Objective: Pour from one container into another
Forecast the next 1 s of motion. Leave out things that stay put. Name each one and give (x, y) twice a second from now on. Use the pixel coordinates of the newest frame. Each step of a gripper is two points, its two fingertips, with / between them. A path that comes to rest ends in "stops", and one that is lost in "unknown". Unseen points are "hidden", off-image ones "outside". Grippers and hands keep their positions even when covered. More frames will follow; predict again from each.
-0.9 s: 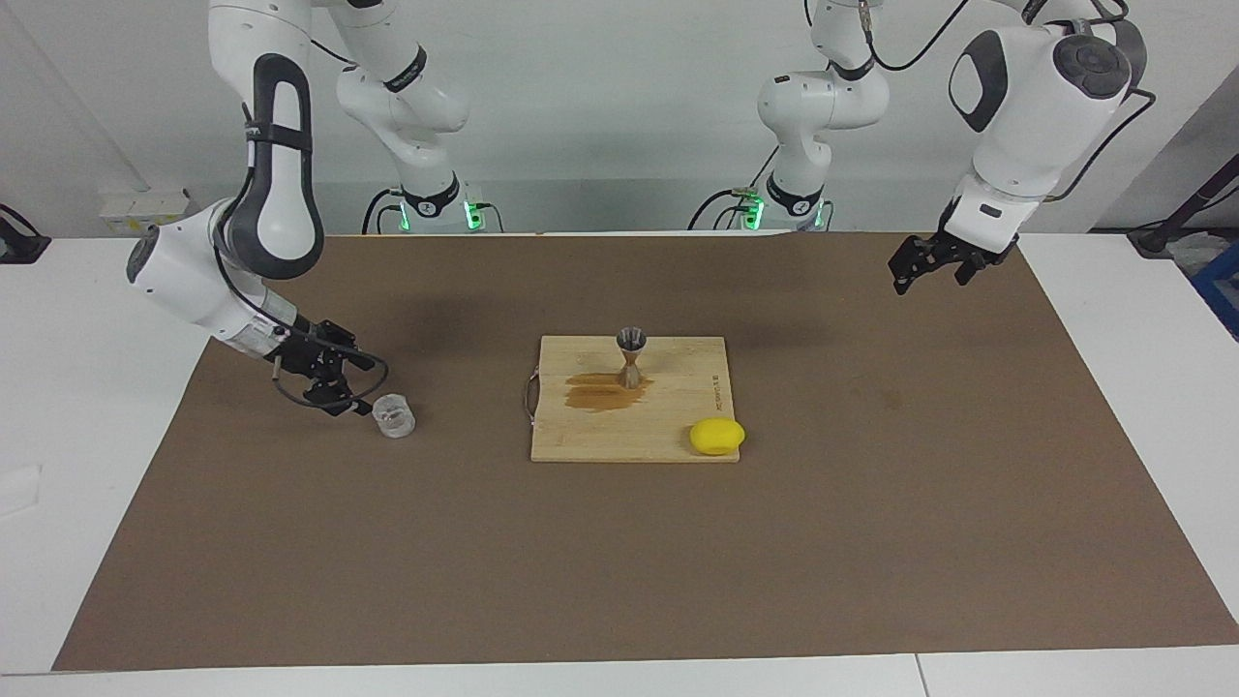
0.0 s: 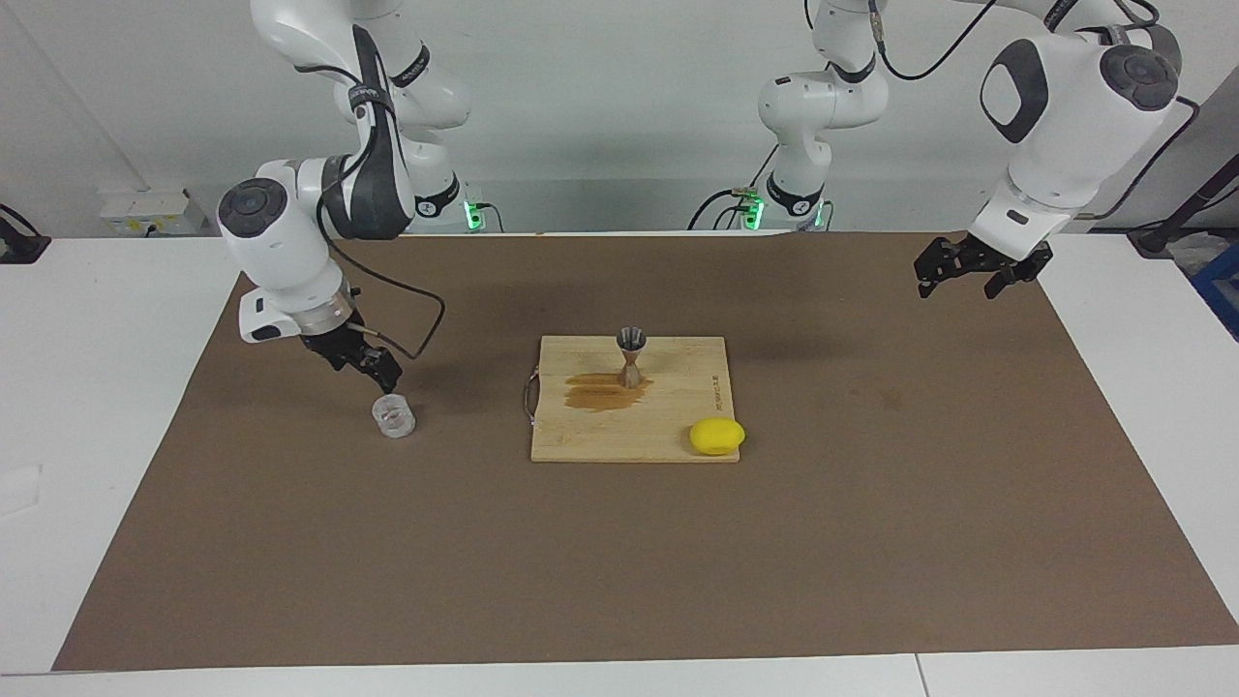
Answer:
robot's right gripper: (336, 364)/(384, 385) (294, 320)/(351, 341) (278, 287)/(338, 308)

